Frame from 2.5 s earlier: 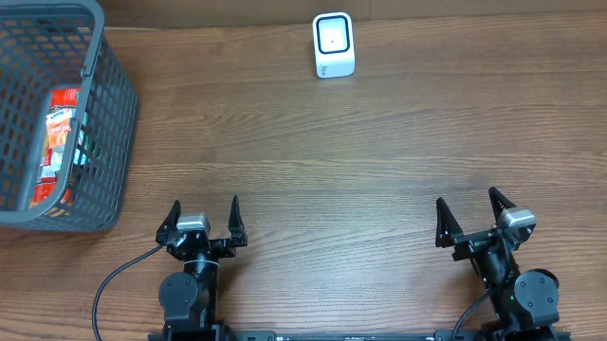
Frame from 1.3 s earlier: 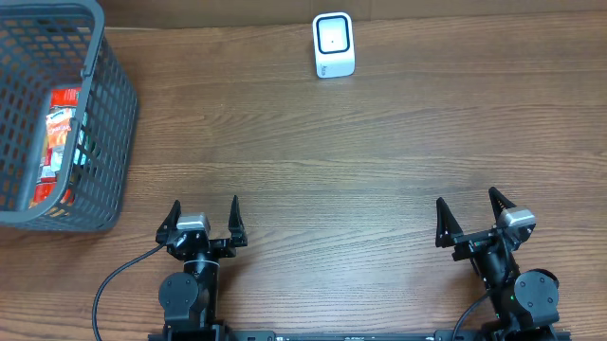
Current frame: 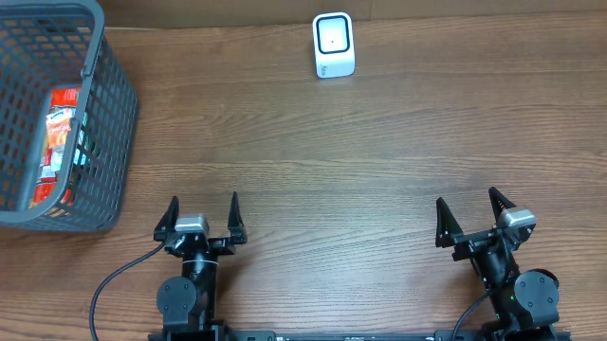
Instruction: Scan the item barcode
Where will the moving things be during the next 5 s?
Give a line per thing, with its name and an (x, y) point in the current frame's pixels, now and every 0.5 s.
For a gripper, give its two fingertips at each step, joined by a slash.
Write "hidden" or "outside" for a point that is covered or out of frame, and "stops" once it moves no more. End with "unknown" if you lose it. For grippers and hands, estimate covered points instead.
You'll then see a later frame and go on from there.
orange tissue pack: (60, 127) (60, 127) hidden (60, 127) (60, 127) (60, 127) (60, 127) (59, 125) (35, 103) hidden hidden
teal packet: (69, 141) (69, 141) hidden (69, 141) (69, 141) (69, 141) (69, 141) (69, 140) (46, 115) hidden hidden
left gripper: (175, 196)/(235, 191) (195, 207)/(256, 215) (205, 132)/(240, 138) (104, 74)/(131, 98) (27, 81)/(52, 108) (28, 108)/(54, 123) (44, 120)/(68, 131) (50, 126)/(68, 133) (38, 108)/(60, 118) (11, 62)/(31, 73) (90, 43)/(109, 54)

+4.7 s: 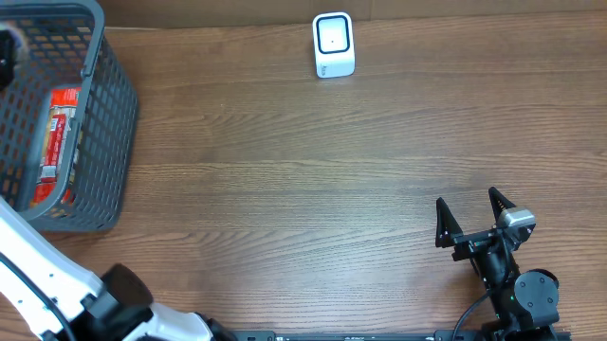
orange tissue pack: hidden (152, 27) (317, 54) hidden hidden hidden hidden (415, 154) stops
teal packet: hidden (173, 27) (324, 55) (415, 149) (414, 153) (417, 153) (417, 159) stops
left gripper: (0, 40)/(15, 49) (150, 45)/(172, 57) (318, 74)/(337, 87) (404, 149)/(427, 156) (404, 153)/(429, 160) (406, 155)/(433, 162) (396, 157)/(448, 171) (391, 124)/(447, 136) (244, 63)/(294, 71) (85, 59)/(126, 60) (10, 107)/(52, 104)

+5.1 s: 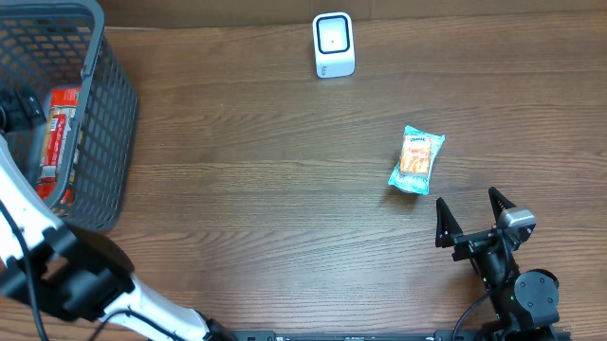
spaghetti pack with orange ends: (58, 148) (58, 148) (58, 148) (58, 145) (58, 136) (28, 112) (74, 101) (208, 109) (307, 164) (318, 177) (320, 182)
red stick sachet: (53, 148) (53, 148) (53, 148) (52, 145) (49, 135) hidden hidden (204, 102) (303, 157) (316, 174) (315, 178)
left gripper: (0, 114)/(42, 110) (26, 127)/(69, 124) (35, 136)/(74, 135) (42, 138)/(72, 139) (42, 132)/(67, 133) outside outside (193, 100)/(232, 104) (292, 153)/(324, 157) (303, 173)/(337, 176) (303, 176)/(340, 179)

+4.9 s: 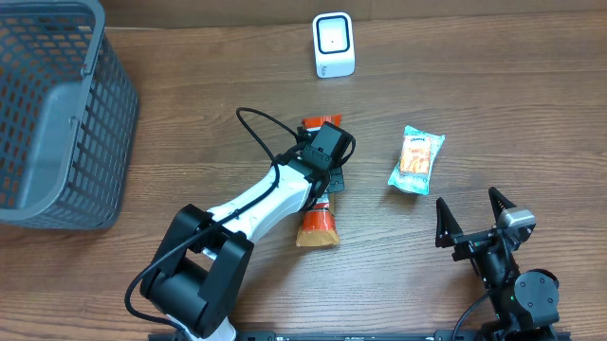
red stick sachet: (318, 177) (299, 183) (286, 186) stops
left gripper: (304, 177)/(339, 180) (292, 169)/(353, 170) (254, 127)/(308, 128) (202, 129)/(250, 123) (159, 131)/(203, 118) stops
right gripper: (440, 198)/(492, 188) (440, 198)/(492, 188) (440, 198)/(492, 188) (440, 198)/(492, 188) (440, 198)/(492, 188) (440, 198)/(492, 188) (440, 198)/(492, 188) (440, 198)/(492, 188) (440, 198)/(491, 188) (445, 191)/(485, 180) (457, 172)/(472, 162)

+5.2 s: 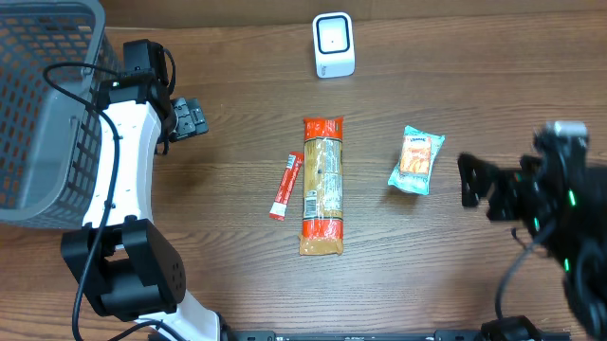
right gripper: (462, 165)/(467, 154) (434, 152)/(432, 138) (443, 144)/(441, 134) (444, 143)/(440, 134) (433, 150)/(429, 143) (429, 156)/(425, 150) (426, 158)/(422, 153) (421, 157)/(418, 153) (421, 148)/(420, 144) stops

